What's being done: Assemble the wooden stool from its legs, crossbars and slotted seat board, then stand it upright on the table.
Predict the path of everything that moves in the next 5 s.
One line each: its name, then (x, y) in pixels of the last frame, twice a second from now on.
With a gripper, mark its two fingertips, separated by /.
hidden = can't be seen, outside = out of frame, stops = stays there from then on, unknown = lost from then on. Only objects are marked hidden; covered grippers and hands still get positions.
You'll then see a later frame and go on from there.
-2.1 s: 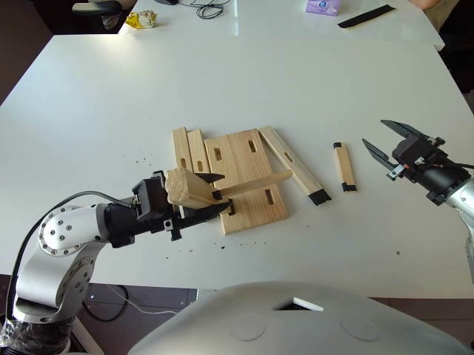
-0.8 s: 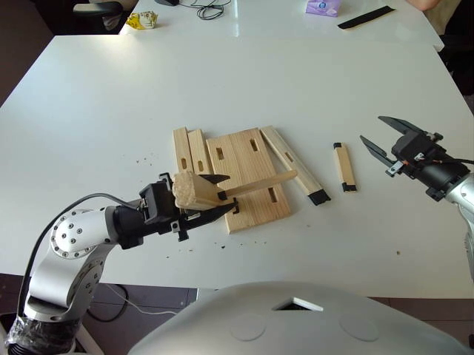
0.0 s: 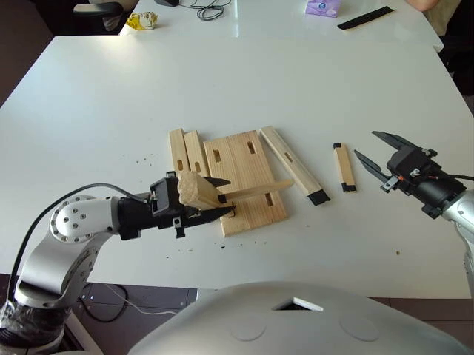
slotted wooden seat board: (244, 183) (233, 160) (238, 165) (246, 172) (247, 170) stops
wooden leg with chipped end: (204, 196) (196, 161) (191, 175) (196, 177) (198, 178) stops
short wooden crossbar: (256, 191) (244, 160) (244, 175) (250, 184) (252, 181) (253, 177) stops
slotted wooden leg with black tip: (181, 173) (181, 174) (179, 175) (179, 175) (179, 175) (179, 175) (179, 175) (179, 175) (179, 175) (177, 175) (169, 177)
left gripper: (231, 182)/(236, 207) (220, 152)/(226, 175) (220, 165)/(223, 189) (227, 172)/(227, 195) (220, 180)/(226, 204) (213, 189)/(224, 212) (201, 181)/(211, 201) (190, 173)/(198, 189) (182, 178)/(191, 190) (175, 188)/(187, 196) (162, 189)/(177, 195)
right gripper: (372, 132)/(354, 150) (370, 127)/(351, 145) (370, 126)/(351, 143) (368, 126)/(350, 143) (360, 124)/(342, 142) (351, 122)/(335, 141) (358, 125)/(341, 143) (365, 127)/(347, 144) (367, 131)/(349, 148) (368, 137)/(349, 153) (368, 138)/(350, 153)

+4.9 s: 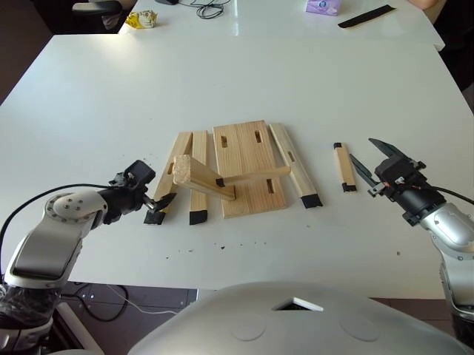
slotted wooden leg with black tip: (170, 177) (169, 177) (169, 177) (159, 117) (162, 67) (218, 56) (274, 45) (292, 46) (300, 49) (308, 53) (331, 67)
left gripper: (162, 186)/(176, 193) (164, 198)/(178, 205) (161, 189)/(175, 194) (153, 137)/(166, 141) (155, 92)/(168, 97) (201, 77)/(214, 92) (247, 63)/(261, 88) (259, 66)/(272, 93) (262, 74)/(274, 101) (265, 81)/(276, 109) (238, 101)/(248, 130)
right gripper: (368, 138)/(350, 154) (370, 136)/(350, 152) (367, 134)/(347, 149) (379, 117)/(358, 130) (381, 98)/(361, 111) (348, 72)/(335, 90) (314, 47)/(309, 69) (304, 41)/(302, 63) (299, 39)/(300, 59) (294, 37)/(297, 56) (311, 55)/(312, 75)

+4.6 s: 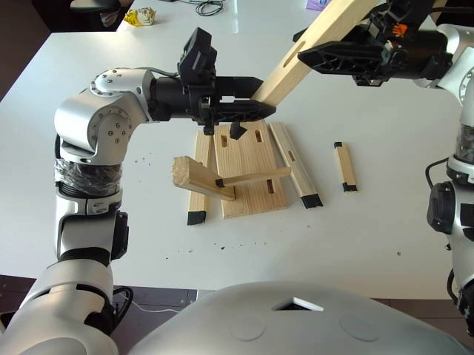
wooden leg with chipped end: (201, 178) (201, 178) (201, 178) (199, 178) (195, 177) (193, 178) (192, 183) (192, 181) stops
short wooden crossbar: (254, 177) (254, 177) (254, 177) (253, 177) (250, 177) (248, 178) (248, 186) stops
slotted wooden leg with black tip: (310, 53) (336, 71) (363, 88) (363, 115) (322, 157) (316, 167) (317, 178) (316, 176) (314, 174) (313, 178) (309, 179)
left gripper: (265, 83)/(276, 110) (232, 106)/(240, 136) (199, 128)/(204, 161) (184, 153)/(189, 189) (196, 182)/(203, 220) (200, 175)/(205, 214) (213, 172)/(215, 207) (212, 169)/(216, 204) (213, 170)/(216, 204) (215, 173)/(218, 207) (217, 173)/(220, 207)
right gripper: (293, 37)/(297, 55) (316, 60)/(316, 80) (338, 83)/(335, 105) (337, 112)/(332, 135) (301, 149)/(297, 174) (297, 159)/(293, 183) (296, 170)/(293, 195) (294, 169)/(293, 194) (292, 168)/(293, 193) (291, 171)/(291, 196) (287, 172)/(289, 197)

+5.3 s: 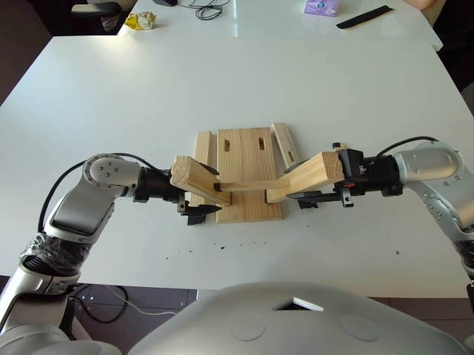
slotted wooden seat board: (247, 174) (247, 169) (248, 171) (247, 168) (245, 164) (244, 163) (246, 164) (249, 161) (249, 158) stops
wooden leg with chipped end: (198, 181) (195, 172) (196, 172) (195, 168) (193, 163) (193, 162) (197, 163) (200, 158) (200, 155) (215, 152) (217, 153)
short wooden crossbar: (251, 185) (247, 175) (248, 177) (246, 174) (243, 169) (243, 168) (245, 168) (248, 165) (248, 163) (259, 157) (261, 157)
slotted wooden leg with black tip: (306, 177) (295, 163) (297, 167) (295, 164) (292, 159) (291, 158) (293, 159) (296, 157) (296, 155) (307, 145) (309, 144)
left gripper: (219, 174)/(222, 209) (212, 165)/(216, 198) (214, 165)/(218, 198) (193, 137)/(203, 166) (167, 101)/(185, 126) (197, 48)/(219, 75) (219, 49)/(242, 77) (222, 52)/(247, 74) (182, 100)/(200, 133) (200, 105)/(219, 136) (208, 115)/(225, 145)
right gripper: (284, 171)/(286, 195) (276, 159)/(278, 181) (278, 174)/(274, 197) (308, 154)/(300, 173) (345, 125)/(333, 140) (333, 30)/(311, 36) (306, 39)/(287, 47) (320, 42)/(304, 49) (371, 85)/(348, 89) (353, 100)/(332, 101) (327, 112)/(310, 114)

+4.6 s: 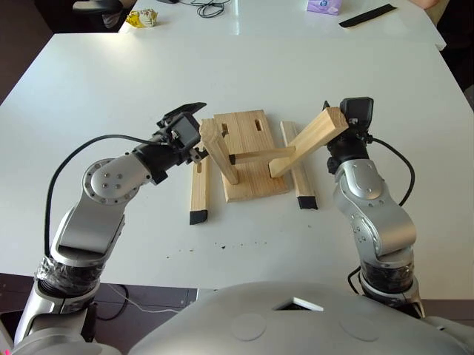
wooden leg with chipped end: (219, 151) (216, 153) (213, 155) (213, 155) (213, 155) (213, 155) (213, 155) (217, 161) (232, 167) (245, 163) (260, 160)
short wooden crossbar: (262, 155) (261, 157) (259, 159) (259, 159) (259, 159) (259, 159) (259, 159) (262, 162) (273, 161) (279, 149) (286, 137)
slotted wooden leg with black tip: (310, 142) (309, 144) (308, 146) (308, 146) (308, 146) (308, 146) (308, 146) (310, 145) (318, 139) (314, 123) (311, 110)
slotted wooden leg with black tip: (201, 177) (201, 177) (201, 177) (201, 177) (197, 176) (187, 175) (186, 175) (185, 176) (185, 176) (183, 176) (181, 176)
pale wooden leg with black tip: (298, 164) (298, 164) (298, 164) (307, 169) (337, 183) (341, 184) stops
left gripper: (207, 104)/(227, 132) (208, 118)/(224, 148) (210, 133)/(221, 164) (213, 133)/(223, 166) (203, 147)/(216, 172) (199, 147)/(213, 170) (220, 103)/(235, 129) (237, 131)/(248, 154) (247, 136)/(257, 159) (248, 136)/(256, 159) (249, 126)/(259, 150)
right gripper: (346, 101)/(326, 101) (322, 114)/(306, 118) (298, 128)/(285, 135) (313, 138)/(298, 150) (330, 155)/(318, 163) (328, 146)/(315, 155) (321, 157)/(311, 171) (292, 172)/(286, 189) (295, 171)/(288, 186) (305, 144)/(293, 156) (306, 128)/(296, 139)

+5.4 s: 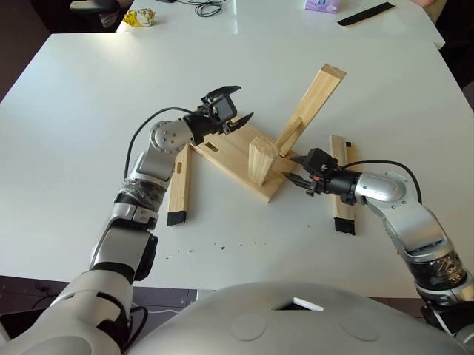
slotted wooden seat board: (248, 154) (250, 156) (253, 153) (256, 150) (259, 149) (262, 150) (266, 153) (274, 159) (271, 160) (265, 169) (263, 172)
wooden leg with chipped end: (261, 160) (264, 160) (294, 137) (320, 115) (324, 102) (327, 101) (332, 98) (316, 86) (336, 98) (310, 95) (303, 94)
short wooden crossbar: (286, 135) (289, 135) (292, 117) (294, 101) (293, 92) (295, 93) (298, 93) (281, 94) (302, 95) (275, 103) (267, 105)
slotted wooden leg with black tip: (310, 109) (313, 109) (296, 89) (281, 70) (275, 65) (274, 66) (273, 67) (247, 81) (274, 71) (240, 89) (229, 93)
left gripper: (241, 87)/(253, 112) (247, 110)/(251, 135) (252, 115)/(256, 140) (258, 121)/(262, 146) (258, 118)/(266, 143) (246, 104)/(253, 128) (240, 115)/(242, 137) (246, 142)/(243, 165) (244, 135)/(241, 162) (240, 151)/(235, 176) (229, 145)/(228, 172)
right gripper: (290, 158)/(281, 172) (277, 180)/(272, 195) (296, 153)/(289, 167) (314, 128)/(305, 141) (333, 111)/(321, 120) (334, 126)/(322, 135) (307, 160)/(299, 171) (310, 158)/(302, 170) (306, 164)/(300, 177) (302, 166)/(296, 178) (308, 162)/(300, 175)

